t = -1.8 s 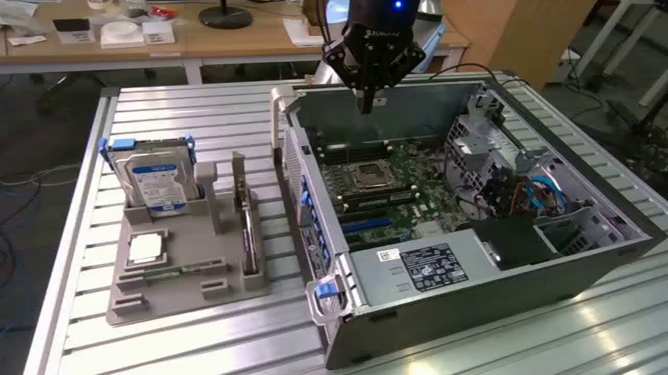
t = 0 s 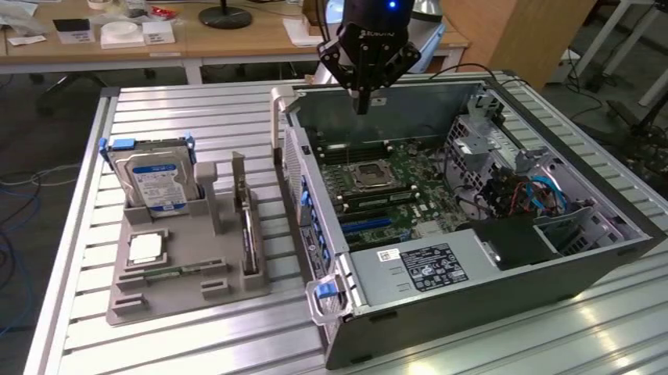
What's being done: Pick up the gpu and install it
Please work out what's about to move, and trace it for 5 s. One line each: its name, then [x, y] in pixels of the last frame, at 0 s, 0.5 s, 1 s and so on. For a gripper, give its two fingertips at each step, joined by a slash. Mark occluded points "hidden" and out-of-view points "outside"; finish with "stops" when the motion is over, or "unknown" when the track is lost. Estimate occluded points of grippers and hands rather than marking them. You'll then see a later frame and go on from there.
gripper: [358, 110]/[358, 110] [356, 111]/[355, 111] [350, 111]/[350, 111] [343, 112]/[343, 112] [334, 113]/[334, 113] [325, 114]/[325, 114] [318, 114]/[318, 114] [312, 115]/[311, 115] [306, 115]/[306, 115] [301, 116]/[301, 116] [301, 116]/[300, 116]

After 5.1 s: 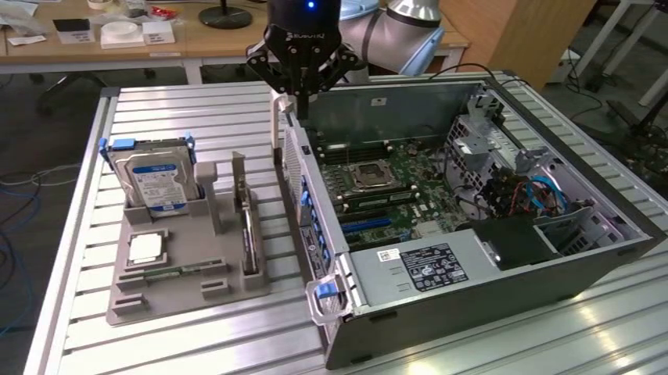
gripper: [301, 116]/[300, 116] [300, 116]/[299, 116] [298, 116]/[298, 116] [298, 116]/[298, 116] [297, 116]/[297, 116] [297, 116]/[297, 116] [297, 116]/[296, 116] [295, 116]/[294, 116] [290, 117]/[289, 117] [281, 118]/[280, 118] [274, 119]/[273, 119]

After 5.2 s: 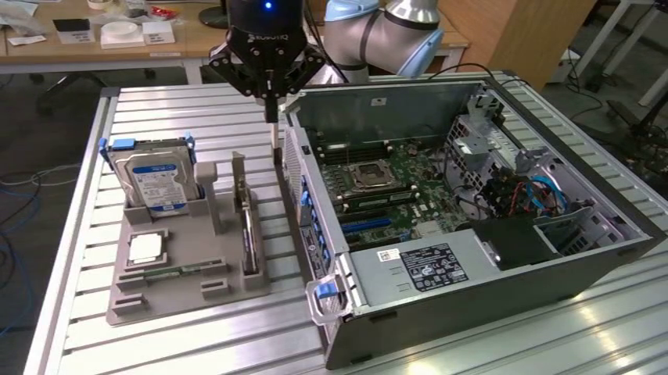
gripper: [272, 119]/[271, 119] [268, 120]/[267, 120] [262, 120]/[262, 120] [257, 121]/[256, 121] [253, 121]/[252, 121] stops

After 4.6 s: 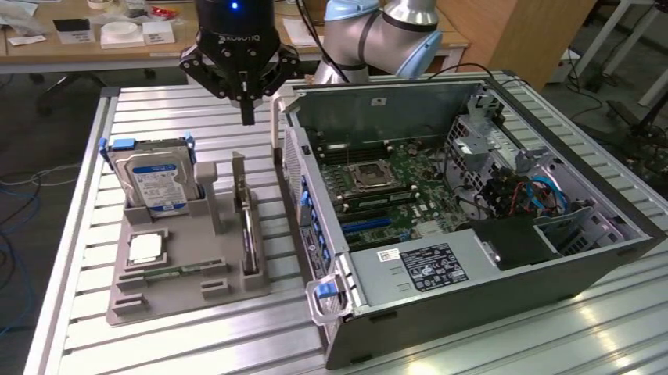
gripper: [248, 122]/[248, 122] [248, 122]/[247, 122] [246, 122]/[245, 122] [246, 122]/[245, 122] [246, 122]/[245, 122] [246, 125]/[246, 125] [247, 129]/[246, 129] [247, 134]/[247, 134] [242, 137]/[242, 137] [237, 140]/[237, 140] [236, 146]/[235, 146]

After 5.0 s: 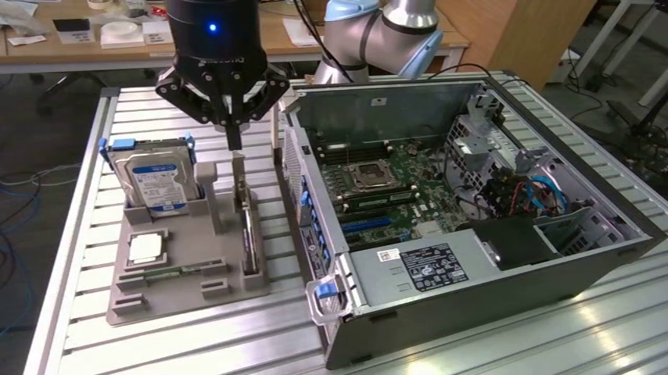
gripper: [236, 146]/[235, 146] [236, 146]/[235, 146] [236, 146]/[235, 146] [236, 146]/[235, 146] [244, 146]/[227, 147] [247, 145]/[224, 147] [247, 149]/[225, 151] [247, 152]/[225, 153] [248, 154]/[225, 156] stops

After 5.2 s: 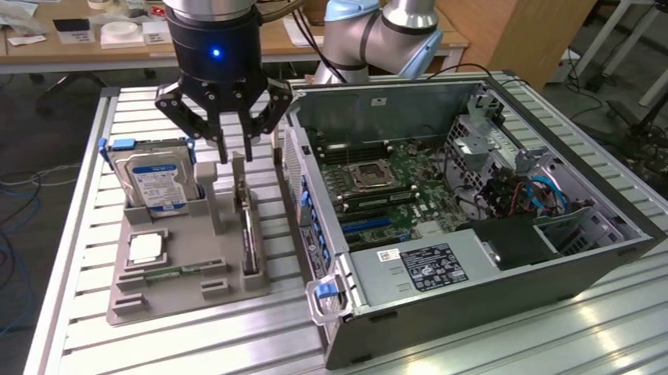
gripper: [248, 158]/[226, 159] [248, 160]/[226, 161] [248, 160]/[226, 162] [249, 163]/[227, 165] [249, 166]/[227, 168] [249, 171]/[228, 173] [250, 175]/[229, 177] [250, 176]/[229, 178] [250, 178]/[229, 179] [251, 180]/[230, 182] [251, 184]/[230, 185]

